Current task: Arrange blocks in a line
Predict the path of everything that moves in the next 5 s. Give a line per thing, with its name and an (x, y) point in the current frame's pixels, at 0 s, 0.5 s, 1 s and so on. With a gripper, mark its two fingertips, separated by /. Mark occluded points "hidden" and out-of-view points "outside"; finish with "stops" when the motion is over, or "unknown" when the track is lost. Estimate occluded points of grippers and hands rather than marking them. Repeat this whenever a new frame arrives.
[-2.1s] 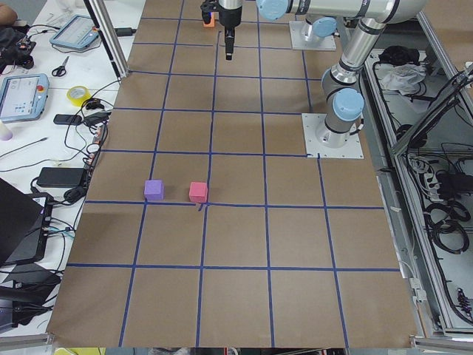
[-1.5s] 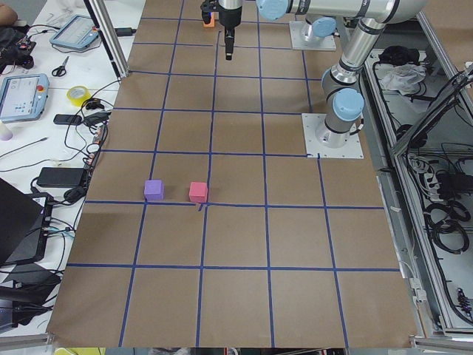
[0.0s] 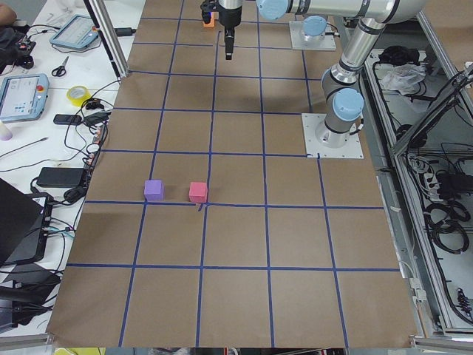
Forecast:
orange block: (209, 20) (209, 20) (209, 20) (209, 20) (208, 20) (206, 20) (204, 20) (203, 28) (203, 52) (203, 67) (204, 71)
robot's right gripper: outside (206, 2)/outside (205, 9)/outside (205, 15)/(204, 6) (206, 21)/(206, 13) (208, 24)/(208, 16) (208, 23)/(208, 17) (201, 32)/(202, 26) (203, 62)/(205, 55) (202, 74)/(204, 68) (203, 78)/(204, 71)

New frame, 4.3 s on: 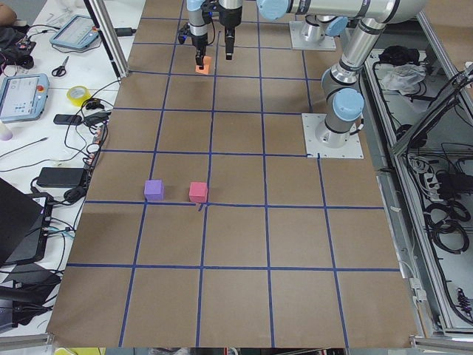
orange block: (203, 65) (204, 69) (204, 73) stops
robot's left gripper: (229, 60)/(229, 46) (229, 60)/(229, 45) (228, 59)/(228, 44) (227, 64)/(227, 49) (207, 73)/(206, 58) (197, 73)/(195, 59) (188, 70)/(187, 56) (185, 73)/(186, 60) (193, 72)/(194, 59) (202, 76)/(202, 64) (203, 80)/(204, 69)
robot's right gripper: (202, 71)/(204, 64) (202, 77)/(204, 70) (203, 79)/(205, 72) (203, 81)/(204, 74) (197, 75)/(200, 65) (200, 39)/(202, 29) (213, 1)/outside outside outside stops

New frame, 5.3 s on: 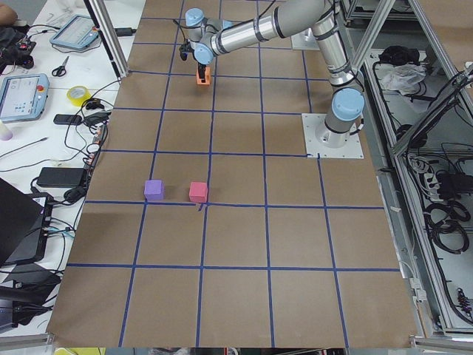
orange block: (203, 75) (203, 76) (203, 76) (200, 76) (192, 86) (184, 109) (175, 138) (170, 166) (171, 182) (172, 185) (173, 188)
robot's left gripper: (204, 82)/(205, 71) (205, 85)/(205, 74) (204, 84)/(204, 75) (202, 81)/(203, 75) (189, 87)/(190, 80) (181, 115)/(182, 108) (172, 151)/(175, 142) (166, 179)/(170, 169) (169, 189)/(172, 179) (170, 192)/(174, 182) (173, 196)/(175, 186)

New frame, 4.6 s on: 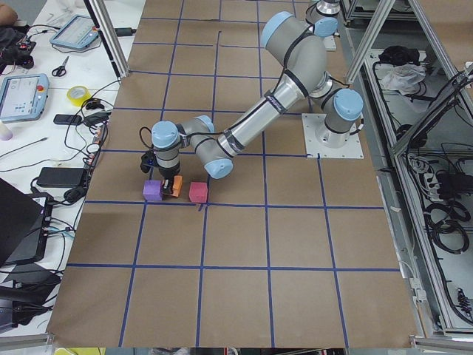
robot's left gripper: (171, 192)/(174, 182) (173, 196)/(176, 186) (173, 197)/(175, 187) (175, 200)/(177, 189) (175, 199)/(178, 189) (174, 198)/(177, 188) (174, 199)/(177, 188) (172, 202)/(177, 183) (172, 196)/(177, 176) (190, 156)/(194, 135) (210, 106)/(214, 86)

